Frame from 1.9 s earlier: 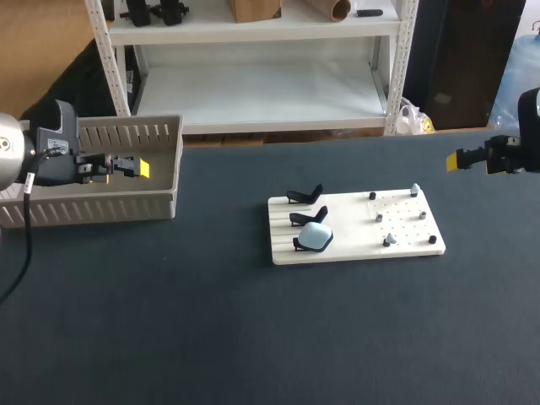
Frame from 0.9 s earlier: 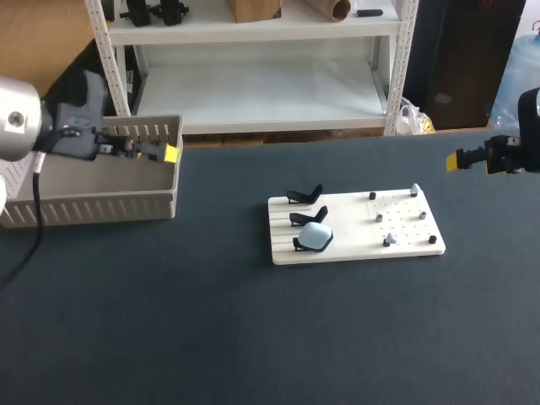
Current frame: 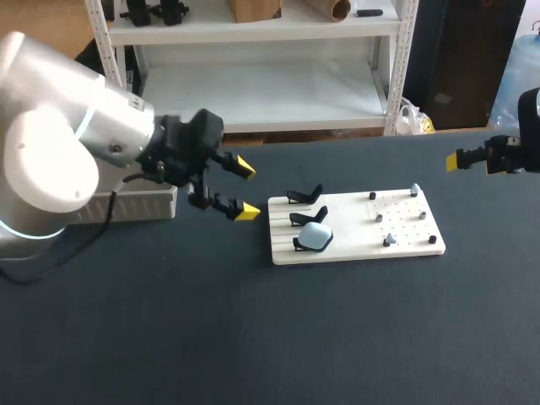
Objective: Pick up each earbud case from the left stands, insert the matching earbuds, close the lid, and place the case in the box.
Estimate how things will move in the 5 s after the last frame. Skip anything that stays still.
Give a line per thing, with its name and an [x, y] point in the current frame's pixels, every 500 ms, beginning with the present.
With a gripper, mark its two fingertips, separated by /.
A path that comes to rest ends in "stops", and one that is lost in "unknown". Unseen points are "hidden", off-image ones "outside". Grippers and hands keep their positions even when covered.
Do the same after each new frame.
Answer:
light blue earbud case: [315, 235] [315, 235] [315, 235] [315, 235] [315, 235] [315, 235] [315, 235] [315, 235] [316, 235] [317, 230] [315, 206]
robot's left gripper: [252, 176]/[256, 212] [270, 192]/[270, 228] [281, 209]/[281, 241] [293, 223]/[292, 247] [300, 225]/[299, 243] [303, 227]/[303, 243] [306, 231]/[306, 247] [309, 232]/[309, 247] [311, 232]/[311, 247] [312, 233]/[312, 242] [313, 203]/[314, 212]

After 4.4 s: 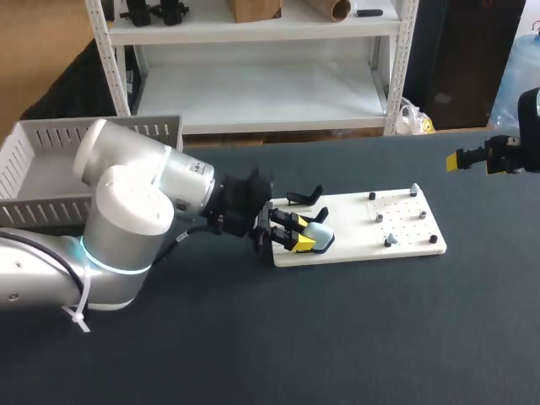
light blue earbud case: [317, 235] [314, 208] [318, 198] [320, 197] [335, 192] [337, 195] [340, 199] stops
robot's left gripper: [312, 234]/[313, 243] [311, 207]/[311, 217] [314, 197]/[315, 207] [315, 197]/[316, 206] [332, 190]/[333, 201] [335, 194]/[335, 204] [338, 197]/[337, 207] stops
robot's right gripper: [451, 166]/[488, 169] [451, 166]/[488, 169] [451, 166]/[488, 169] [451, 166]/[488, 169] [448, 169]/[485, 171] [427, 191]/[462, 187] [400, 206]/[436, 201] [381, 217]/[417, 209] [357, 214]/[393, 206] [347, 211]/[383, 205] [344, 209]/[381, 204]

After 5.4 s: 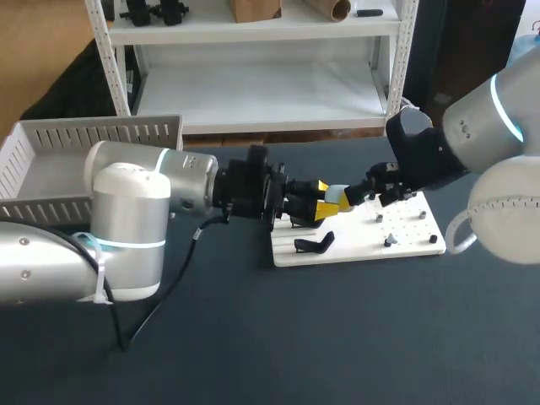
robot's right gripper: [345, 206]/[382, 202] [345, 198]/[383, 195] [364, 161]/[402, 158] [408, 167]/[446, 150] [412, 183]/[449, 160] [405, 191]/[434, 174] [410, 193]/[428, 183] [410, 194]/[426, 185] [412, 193]/[426, 185] [413, 193]/[425, 187] [415, 193]/[422, 189]

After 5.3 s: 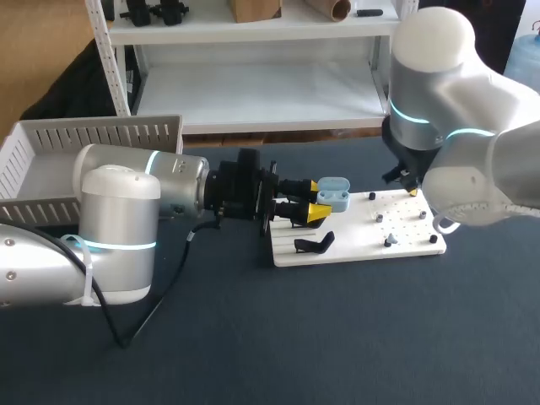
light blue earbud: [415, 189] [420, 184] [425, 180] [416, 178] [413, 184] [394, 179] [381, 178] [358, 174] [347, 172] stops
robot's right gripper: [416, 190]/[423, 186] [425, 179]/[433, 175] [425, 183]/[434, 178] [413, 182]/[423, 178] [408, 190]/[419, 187] [391, 182]/[402, 183] [383, 178]/[394, 179] [353, 177]/[362, 181] [347, 175]/[356, 178] stops

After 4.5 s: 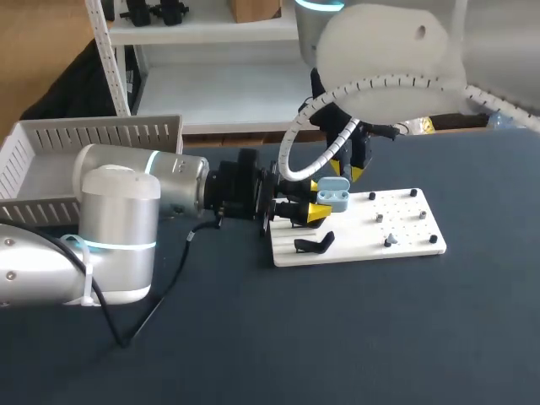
light blue earbud: [347, 171] [347, 171] [346, 171] [344, 177] [335, 185] [332, 186] [332, 186] [334, 190] [337, 190] stops
robot's right gripper: [347, 174]/[356, 177] [347, 174]/[356, 177] [347, 174]/[356, 177] [344, 177]/[354, 180] [335, 190]/[345, 192] [332, 192]/[341, 195] [333, 192]/[342, 195] [335, 192]/[344, 195] [338, 192]/[347, 195] [337, 195]/[346, 197] [331, 193]/[345, 197]

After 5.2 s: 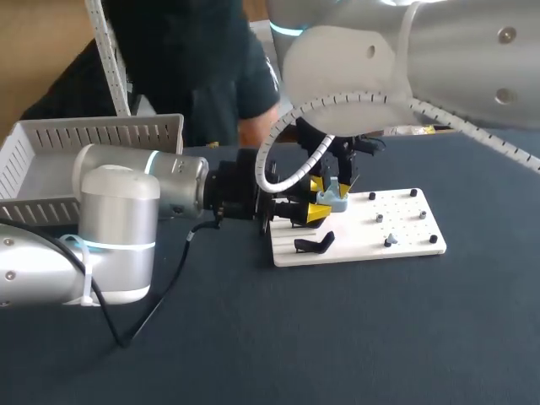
light blue earbud case: [332, 195] [332, 195] [333, 195] [332, 197] [323, 200] [308, 204] [296, 208] stops
light blue earbud: [337, 195] [337, 196] [339, 196] [337, 197] [329, 201] [314, 205] [303, 209] stops
robot's left gripper: [331, 197]/[330, 208] [331, 197]/[330, 208] [331, 197]/[330, 208] [331, 197]/[330, 208] [321, 204]/[320, 215] [306, 206]/[305, 218] [295, 209]/[294, 221] stops
robot's right gripper: [330, 190]/[345, 195] [329, 194]/[346, 199] [334, 186]/[356, 193] [368, 169]/[392, 180] [378, 164]/[402, 176] [383, 174]/[407, 186] [378, 177]/[402, 188] [385, 195]/[409, 205] [380, 216]/[416, 230] [379, 226]/[409, 239] [379, 232]/[409, 246]

